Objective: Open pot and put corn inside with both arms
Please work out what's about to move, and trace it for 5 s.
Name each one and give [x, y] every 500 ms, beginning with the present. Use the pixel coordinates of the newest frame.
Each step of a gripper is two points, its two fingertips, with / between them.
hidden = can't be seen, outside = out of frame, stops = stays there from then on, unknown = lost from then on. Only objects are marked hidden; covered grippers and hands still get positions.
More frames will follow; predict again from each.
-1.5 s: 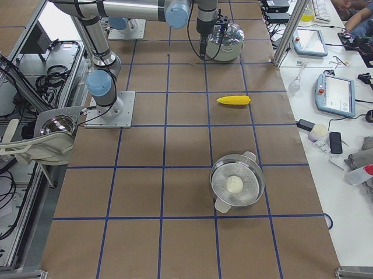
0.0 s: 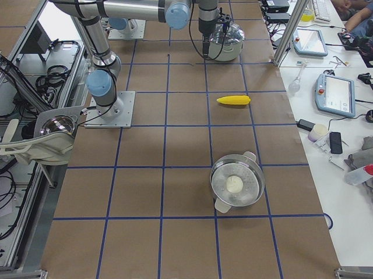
glass pot lid: [225, 33] [225, 33] [225, 33] [225, 33] [225, 33] [225, 33] [225, 33] [225, 33] [225, 28] [225, 14] [219, 4]
right gripper: [206, 58]/[205, 51] [205, 58]/[205, 51] [206, 58]/[206, 51] [206, 58]/[206, 51] [206, 58]/[206, 51] [206, 58]/[206, 51] [206, 58]/[206, 51] [206, 58]/[206, 51] [208, 62]/[208, 55] [216, 76]/[215, 68] [226, 94]/[226, 86]
left gripper: outside outside outside outside [216, 22]/[215, 17] [221, 25]/[220, 20] [226, 28]/[226, 23] [226, 29]/[225, 24] [226, 25]/[225, 21] [226, 11]/[225, 8] outside

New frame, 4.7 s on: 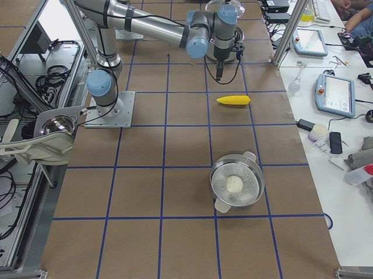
yellow corn cob: [234, 100] [234, 100] [234, 100] [235, 98] [241, 92] [236, 67] [229, 40] [226, 34] [224, 40] stops
glass pot lid: [225, 9] [216, 1] [211, 5] [208, 11] [207, 16] [206, 18] stops
right gripper: [219, 80]/[218, 73] [230, 101]/[230, 93] [233, 105]/[233, 97] [236, 105]/[236, 97] [242, 96]/[242, 90] [237, 71]/[237, 65] [231, 43]/[230, 38] [228, 34]/[227, 29] [227, 33]/[226, 27] [225, 42]/[224, 36] [220, 54]/[220, 47]
left gripper: [226, 6]/[226, 3] outside outside [209, 9]/[208, 6] [208, 14]/[208, 10] [207, 16]/[207, 12] stops

